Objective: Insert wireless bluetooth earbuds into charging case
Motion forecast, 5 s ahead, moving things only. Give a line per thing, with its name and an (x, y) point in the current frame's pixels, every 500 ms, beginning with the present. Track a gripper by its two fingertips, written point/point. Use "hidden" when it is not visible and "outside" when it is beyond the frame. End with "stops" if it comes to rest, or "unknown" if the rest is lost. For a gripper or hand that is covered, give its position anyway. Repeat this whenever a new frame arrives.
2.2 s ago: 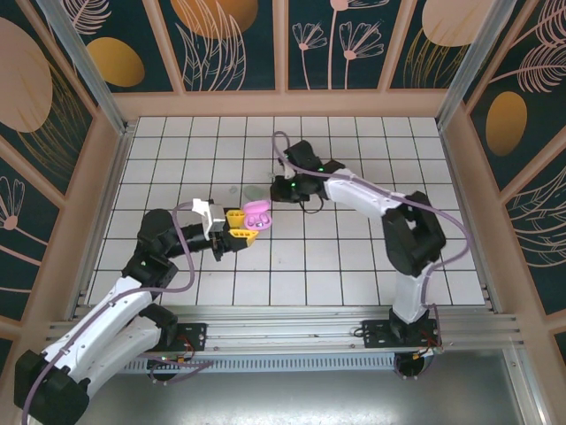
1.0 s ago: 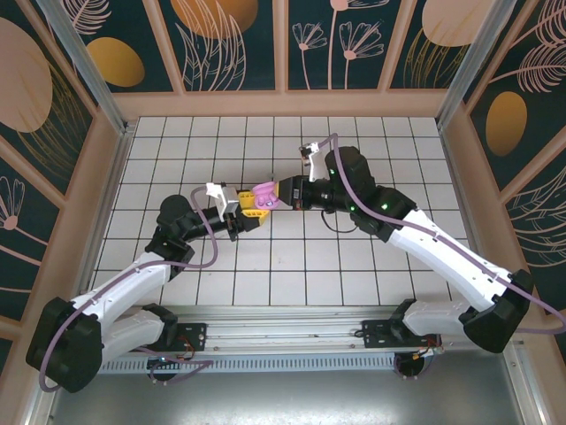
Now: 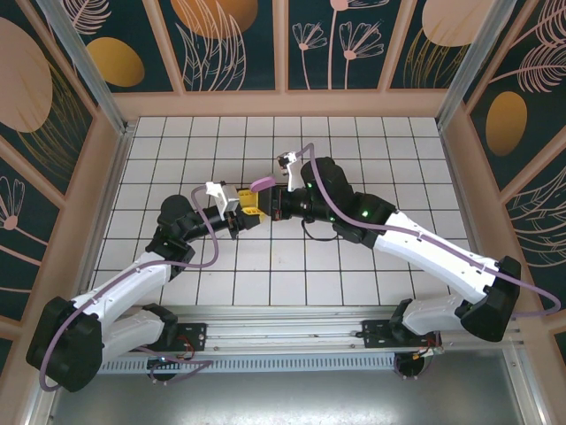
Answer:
robot's right gripper: (254, 195)/(257, 194) (256, 192)/(259, 192) (253, 191)/(256, 190) (252, 192)/(258, 190) (252, 194)/(258, 192) (253, 196)/(260, 194) (256, 196)/(263, 194) (256, 193)/(263, 191) (271, 163)/(279, 161) (264, 179)/(271, 177) (285, 190)/(297, 187)

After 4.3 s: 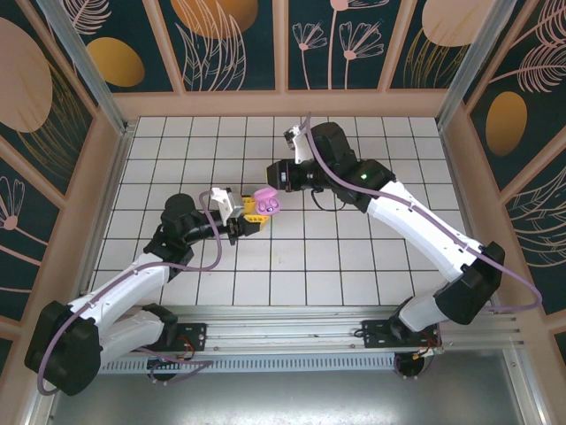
pink charging case: (267, 201) (268, 199) (269, 197) (269, 195) (268, 194) (286, 186) (323, 185) (326, 184) (326, 190) stops
robot's left gripper: (265, 205)/(268, 214) (266, 203)/(269, 212) (266, 198)/(269, 207) (267, 195)/(270, 204) (267, 194)/(270, 203) (246, 172)/(267, 198) (210, 174)/(242, 182) (215, 174)/(246, 182) (216, 175)/(246, 181) (205, 191)/(236, 196) (206, 206)/(235, 209)
robot's right gripper: (266, 172)/(273, 170) (269, 188)/(277, 185) (286, 186)/(299, 186) (272, 188)/(281, 190) (266, 186)/(269, 187) (288, 173)/(292, 175) (323, 178)/(327, 181) (326, 177)/(331, 180) (332, 178)/(345, 184) (285, 175)/(301, 173) (247, 186)/(260, 180)

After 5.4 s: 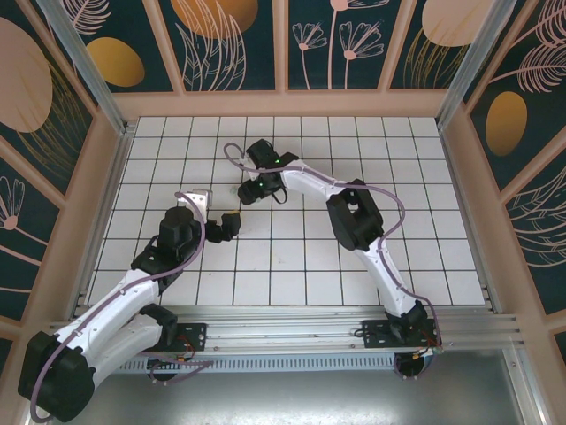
mint green charging case: hidden hidden hidden hidden (277, 198) (276, 211) (275, 216) (274, 215) (273, 214) (274, 210) (273, 205)
robot's left gripper: (207, 207)/(236, 211) (207, 207)/(236, 211) (212, 206)/(240, 214) (224, 201)/(249, 219) (239, 196)/(257, 223) (261, 196)/(268, 226) (268, 201)/(270, 226) (271, 207)/(272, 227) (272, 213)/(272, 224) (271, 209)/(272, 219) (268, 204)/(270, 213)
robot's right gripper: (244, 197)/(257, 188) (247, 198)/(256, 191) (258, 205)/(265, 199) (265, 194)/(271, 187) (276, 205)/(280, 197) (277, 218)/(278, 206) (276, 224)/(276, 212) (275, 223)/(275, 211) (274, 223)/(274, 211) (277, 220)/(277, 197) (279, 222)/(282, 196)

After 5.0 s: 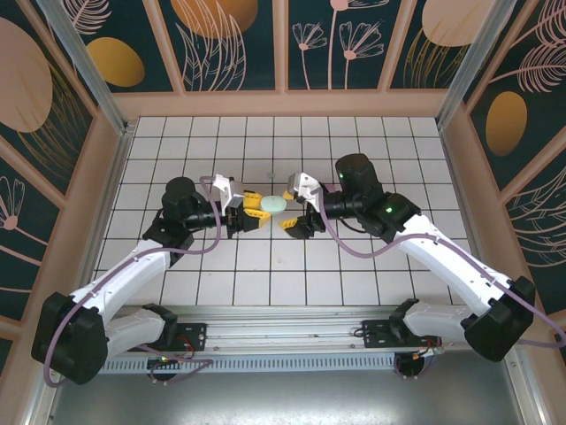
robot's right gripper: (279, 222)/(282, 196) (272, 213)/(277, 189) (273, 210)/(275, 196) (280, 196)/(284, 181) (279, 193)/(283, 177) (283, 192)/(288, 174) (299, 159)/(311, 148) (285, 150)/(293, 150) (263, 164)/(270, 166) (265, 165)/(273, 168) (266, 169)/(274, 173)

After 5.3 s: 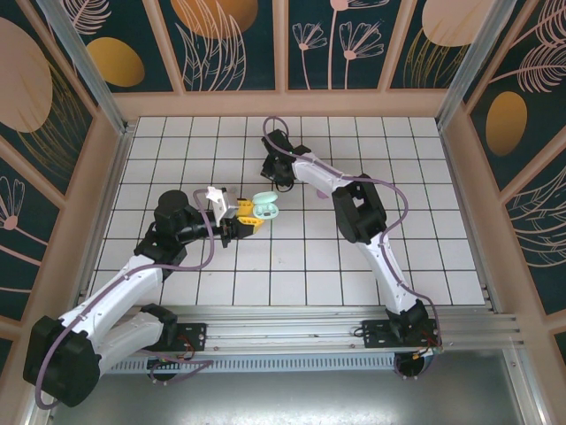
mint green earbud: hidden hidden hidden hidden (293, 208) (283, 208) (277, 209) (276, 211) hidden hidden hidden
robot's right gripper: (267, 172)/(275, 175) (270, 173)/(272, 174) (293, 185)/(295, 185) (308, 186)/(309, 186) (298, 195)/(299, 194) (286, 205)/(287, 204) (280, 203)/(281, 202) (280, 207)/(281, 205) (276, 211)/(279, 205) (274, 213)/(279, 202) (286, 181)/(294, 171)

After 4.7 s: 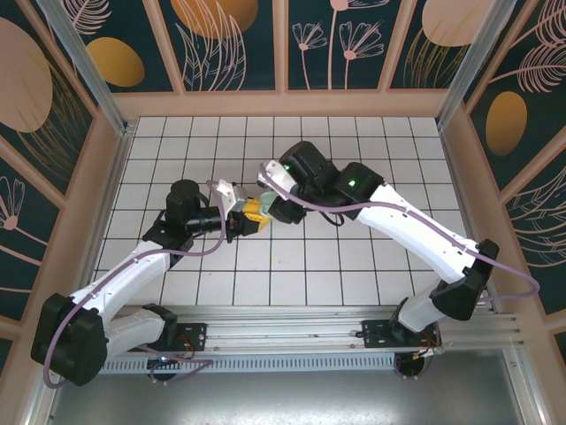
mint green charging case: (272, 205) (269, 202) (264, 202) (260, 203) (258, 205) stops
mint green earbud: hidden (274, 206) (269, 208) (265, 209) (263, 210) stops
mint green earbud: hidden hidden (233, 189) (233, 189) (233, 189) (233, 189) hidden hidden hidden hidden (316, 239)
robot's left gripper: (266, 210)/(268, 217) (264, 206)/(266, 214) (259, 209)/(262, 216) (254, 209)/(257, 216) (253, 211)/(257, 218) stops
robot's right gripper: (272, 206)/(278, 195) (302, 166)/(311, 159) (303, 179)/(311, 181) (256, 170)/(263, 172) (237, 173)/(243, 175) (229, 182)/(236, 183) (230, 186)/(237, 186) (235, 187)/(239, 187) (283, 203)/(286, 203) (306, 233)/(309, 231) (308, 231)/(317, 225)

